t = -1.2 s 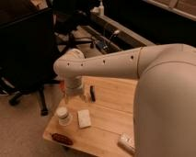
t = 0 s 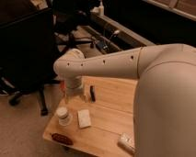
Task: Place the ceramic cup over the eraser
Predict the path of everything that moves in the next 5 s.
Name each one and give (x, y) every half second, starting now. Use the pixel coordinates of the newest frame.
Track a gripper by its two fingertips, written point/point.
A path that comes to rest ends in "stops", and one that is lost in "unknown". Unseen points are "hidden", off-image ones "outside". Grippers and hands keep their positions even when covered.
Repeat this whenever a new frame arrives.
robot's right gripper: (69, 104)/(88, 102) (69, 104)/(88, 102) (69, 104)/(88, 102) (69, 104)/(88, 102) (69, 104)/(88, 102) (69, 104)/(88, 102) (69, 104)/(88, 102) (69, 104)/(88, 102) (55, 109)/(74, 104) (50, 113)/(69, 106) (54, 114)/(71, 107)

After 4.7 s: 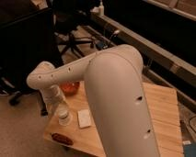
white ceramic cup: (64, 116) (64, 116) (67, 111) (71, 101) (75, 92) (80, 88) (85, 86) (90, 83) (90, 87) (88, 90) (88, 93)
robot's right gripper: (51, 113)/(69, 107) (56, 114)/(73, 107) (60, 118)/(74, 113) (66, 113)/(69, 112) (73, 94)/(75, 94) (83, 79)/(84, 79) (90, 77)/(91, 77) (91, 83)/(92, 83) (90, 86)/(91, 86) (88, 90)/(91, 89) (85, 93)/(99, 91)

